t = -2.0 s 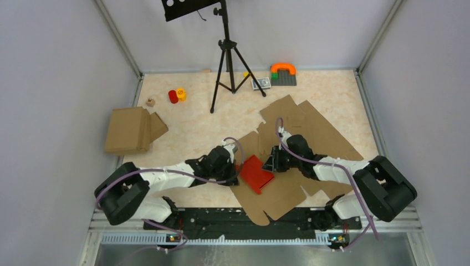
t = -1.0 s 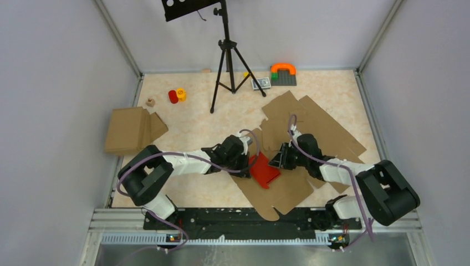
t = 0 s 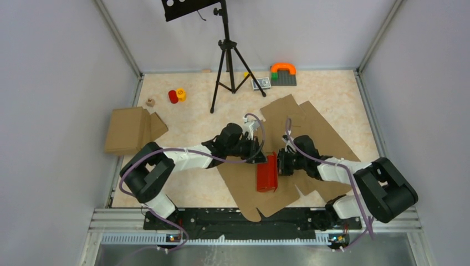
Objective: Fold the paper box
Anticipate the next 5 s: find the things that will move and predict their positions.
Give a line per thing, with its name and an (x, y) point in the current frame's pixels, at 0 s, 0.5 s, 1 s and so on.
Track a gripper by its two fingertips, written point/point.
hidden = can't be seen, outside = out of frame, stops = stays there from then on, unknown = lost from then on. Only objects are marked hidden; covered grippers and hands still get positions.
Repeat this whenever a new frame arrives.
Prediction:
red paper box: (267, 173) (266, 175) (265, 177) (267, 177) (272, 179) (272, 178) (267, 173) (263, 168) (259, 164) (257, 162) (256, 160)
robot's left gripper: (267, 161)/(268, 161) (261, 167)/(264, 167) (254, 174)/(258, 174) (255, 175)/(259, 176) (261, 172)/(265, 173) (262, 173)/(266, 174) (255, 164)/(260, 165) (243, 152)/(251, 164) (251, 155)/(252, 170) (251, 159)/(252, 163) (250, 156)/(250, 161)
robot's right gripper: (266, 173)/(266, 173) (266, 171)/(266, 171) (264, 167)/(265, 167) (262, 167)/(268, 168) (264, 169)/(270, 170) (270, 173)/(273, 173) (270, 171)/(273, 170) (262, 162)/(264, 161) (257, 168)/(258, 166) (255, 168)/(260, 159) (261, 170)/(267, 159)

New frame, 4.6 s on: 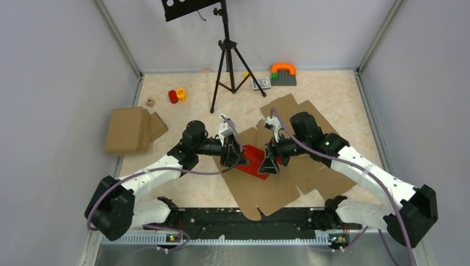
robot's left gripper: (251, 158)/(251, 162) (250, 155)/(250, 159) (242, 140)/(248, 155) (219, 134)/(235, 142) (227, 147)/(236, 155) (234, 154)/(238, 159) (236, 158)/(237, 159) (238, 156)/(238, 156) (239, 156)/(239, 156) (240, 156)/(240, 156) (244, 158)/(244, 158)
robot's right gripper: (258, 171)/(264, 160) (261, 167)/(266, 156) (262, 161)/(263, 158) (255, 169)/(257, 166) (256, 173)/(258, 169) (256, 173)/(258, 169) (256, 173)/(257, 169) (255, 172)/(256, 168) (255, 172)/(257, 168) (255, 172)/(258, 166) (253, 167)/(254, 162)

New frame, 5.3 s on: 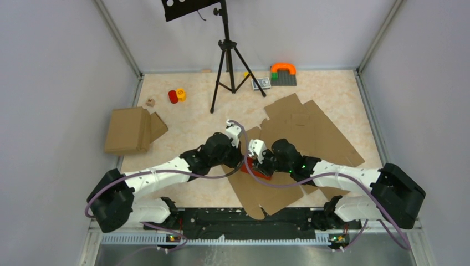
robot's left gripper: (243, 158)/(243, 158) (242, 163)/(242, 163) (238, 165)/(239, 165) (238, 160)/(240, 161) (239, 150)/(243, 151) (242, 154)/(243, 155) (243, 156)/(243, 156) (243, 158)/(243, 158) (244, 157)/(244, 157) (236, 156)/(243, 159) (237, 147)/(246, 156)

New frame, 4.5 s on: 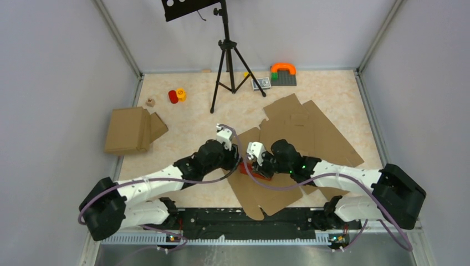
red paper box: (255, 171) (256, 173) (256, 177) (257, 180) (258, 179) (259, 174) (257, 174) (257, 170) (263, 168) stops
robot's left gripper: (234, 156)/(242, 159) (238, 147)/(247, 157) (249, 163)/(251, 177) (253, 169)/(253, 176) (251, 171)/(251, 184) (252, 174)/(252, 184) (252, 177)/(253, 181) (250, 174)/(252, 178) (257, 171)/(259, 175) (259, 171)/(261, 174) (257, 172)/(262, 180)
robot's right gripper: (252, 169)/(253, 165) (253, 171)/(254, 167) (254, 175)/(254, 171) (253, 179)/(253, 175) (254, 178)/(254, 174) (253, 171)/(254, 167) (253, 171)/(253, 167) (259, 160)/(263, 149) (271, 148)/(273, 148) (266, 157)/(267, 157) (268, 161)/(268, 161)

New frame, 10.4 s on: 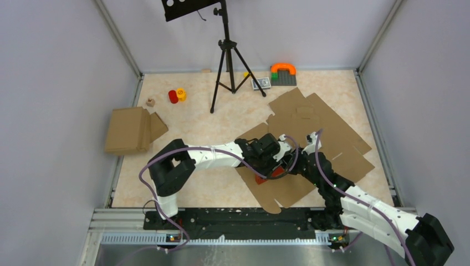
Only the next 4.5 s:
red paper box: (269, 172) (269, 172) (269, 172) (269, 172) (269, 172) (269, 172) (267, 173) (260, 172) (255, 172) (254, 173)
robot's left gripper: (265, 172)/(269, 177) (264, 171)/(270, 178) (263, 171)/(269, 178) (265, 170)/(270, 177) (265, 172)/(269, 177) (266, 173)/(269, 176) (265, 175)/(267, 179) (256, 177)/(257, 181) (249, 174)/(251, 178) (249, 177)/(251, 180)
robot's right gripper: (277, 159)/(277, 159) (277, 159)/(278, 159) (277, 159)/(278, 159) (277, 159)/(277, 159) (277, 159)/(277, 159) (278, 159)/(282, 160) (286, 161)/(295, 161) (280, 167)/(287, 163) (275, 163)/(280, 158) (271, 161)/(275, 156)

